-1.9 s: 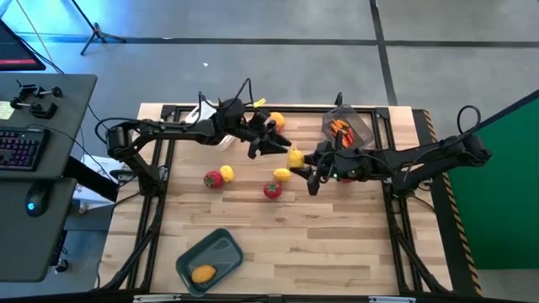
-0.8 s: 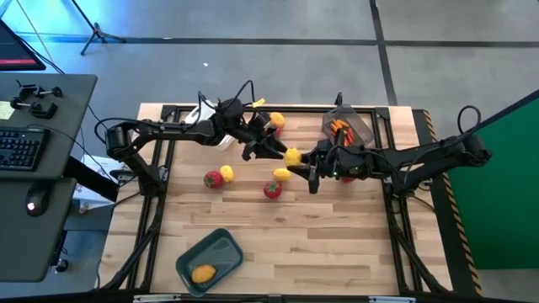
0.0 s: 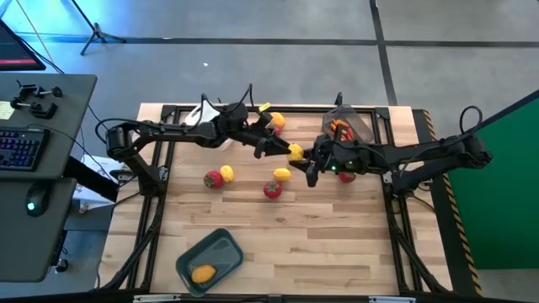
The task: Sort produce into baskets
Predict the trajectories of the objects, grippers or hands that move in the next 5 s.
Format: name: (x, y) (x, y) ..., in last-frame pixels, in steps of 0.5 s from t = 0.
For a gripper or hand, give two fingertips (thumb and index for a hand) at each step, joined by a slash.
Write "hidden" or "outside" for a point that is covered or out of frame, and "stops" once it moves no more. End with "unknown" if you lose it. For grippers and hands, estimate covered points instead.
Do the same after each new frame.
yellow lemon: (295, 153) (292, 155) (291, 157) (290, 157) (289, 157) (278, 166) (250, 186) (222, 207) (201, 240) (189, 273) (191, 271)
robot's left gripper: (292, 150)/(291, 153) (290, 151)/(292, 152) (289, 150)/(291, 150) (288, 152)/(291, 152) (289, 154)/(291, 154) (290, 154)/(290, 155) (274, 153)/(273, 155) (227, 190)/(228, 195) (200, 238)/(200, 245) (190, 266)/(191, 273) (194, 254)/(197, 261)

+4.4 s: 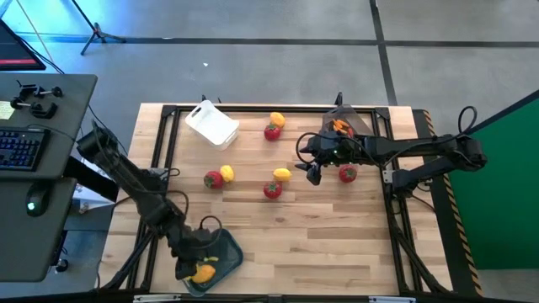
yellow lemon: (282, 174) (282, 174) (282, 174) (282, 174) (282, 174) (282, 174) (282, 174) (282, 174) (282, 174) (276, 164) (267, 147)
robot's left gripper: (191, 265)/(193, 273) (195, 255)/(197, 262) (193, 253)/(195, 264) (191, 254)/(192, 265) (201, 229)/(201, 230) (226, 205)/(226, 205) (239, 182)/(239, 182) (242, 167)/(242, 167) (242, 167)/(242, 167) (242, 160)/(242, 160) (243, 142)/(243, 142)
robot's right gripper: (296, 165)/(300, 152) (296, 165)/(300, 152) (296, 165)/(300, 152) (296, 165)/(300, 152) (292, 177)/(296, 165) (288, 178)/(292, 167) (288, 177)/(292, 168) (282, 180)/(287, 167) (284, 182)/(287, 169) (281, 179)/(283, 173) (267, 155)/(269, 151)

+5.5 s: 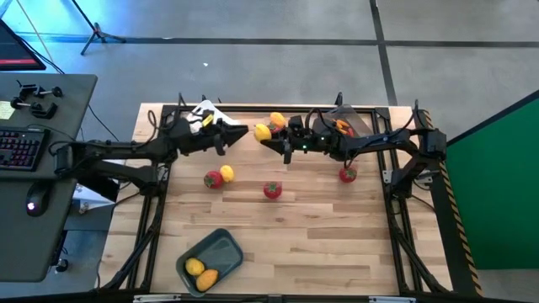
yellow lemon: (263, 133) (262, 132) (263, 131) (263, 135) (259, 139) (244, 160) (223, 213) (210, 247) (209, 252) (213, 255) (225, 254)
robot's left gripper: (248, 128)/(248, 130) (258, 127)/(261, 132) (263, 126)/(264, 131) (264, 125)/(264, 129) (261, 126)/(261, 129) (250, 151)/(250, 154) (231, 206)/(233, 209) (217, 244)/(219, 249) (217, 249)/(218, 255) (217, 247)/(219, 256) (218, 250)/(218, 262)
robot's right gripper: (262, 141)/(263, 136) (262, 140)/(262, 136) (262, 139)/(262, 134) (262, 141)/(262, 136) (261, 142)/(262, 136) (263, 152)/(266, 143) (267, 157)/(269, 151) (268, 159)/(268, 157) (267, 162)/(268, 160) stops

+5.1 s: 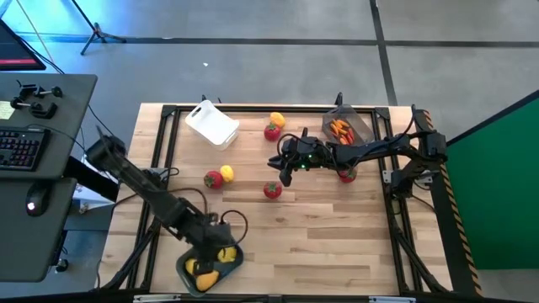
robot's left gripper: (219, 248)/(218, 260) (235, 226)/(235, 226) (253, 195)/(253, 195) (242, 169)/(242, 169) (239, 156)/(239, 156) (239, 155)/(239, 155) (239, 155)/(239, 155) (238, 154)/(238, 154) stops
robot's right gripper: (268, 164)/(269, 161) (267, 163)/(270, 157) (276, 151)/(280, 145) (271, 131)/(282, 122) (277, 118)/(287, 111) (276, 123)/(286, 117) (277, 120)/(285, 114) (285, 115)/(288, 113) (284, 114)/(287, 110) (284, 119)/(282, 106) (281, 121)/(279, 108)

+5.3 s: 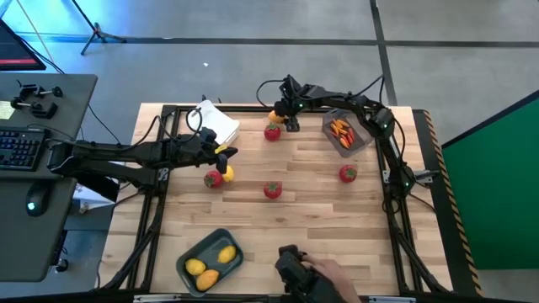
orange-yellow potato: (277, 116) (278, 105) (265, 108) (259, 120) (258, 130) (256, 137) (256, 140) (249, 142) (236, 166) (212, 228) (208, 254)
hand on the right: (306, 266)/(302, 256) (314, 273)/(310, 264) outside outside outside outside outside outside outside outside outside
robot's left gripper: (237, 150)/(237, 150) (236, 144)/(236, 144) (241, 131)/(241, 131) (240, 126)/(242, 130) (249, 127)/(252, 136) (257, 129)/(257, 139) (262, 132)/(262, 139) (256, 132)/(255, 139) (246, 157)/(246, 165) (221, 221)/(222, 229) (217, 249)/(220, 256)
robot's right gripper: (281, 122)/(280, 112) (281, 113)/(282, 105) (268, 113)/(270, 106) (261, 129)/(262, 122) (256, 141)/(256, 132) (255, 149)/(255, 141) (255, 150)/(255, 141) (254, 152)/(255, 138) (257, 156)/(258, 144) (259, 150)/(259, 149) (260, 151)/(260, 151)

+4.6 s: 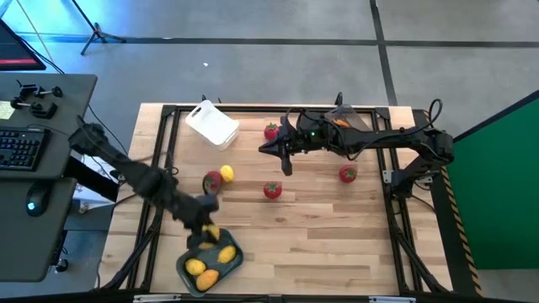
orange-yellow potato: (206, 242) (208, 257) (212, 257) stops
yellow lemon: (227, 173) (227, 173) (227, 173) (227, 173) (227, 173) (227, 173) (227, 173) (227, 173) (227, 173) hidden (226, 221)
robot's left gripper: (217, 231)/(218, 239) (217, 250)/(221, 257) (220, 249)/(225, 256) (220, 250)/(226, 263) (212, 235)/(213, 240) (217, 213)/(217, 213) (218, 185)/(218, 185) (209, 171)/(209, 171) (209, 168)/(209, 168) stops
robot's right gripper: (260, 150)/(260, 149) (261, 151)/(261, 151) (262, 153)/(262, 153) (263, 154)/(263, 154) (262, 152)/(263, 149) (253, 169)/(257, 160) (232, 179)/(240, 166) (220, 175)/(231, 164) (228, 176)/(236, 168) (231, 179)/(235, 174) (228, 225)/(232, 219)

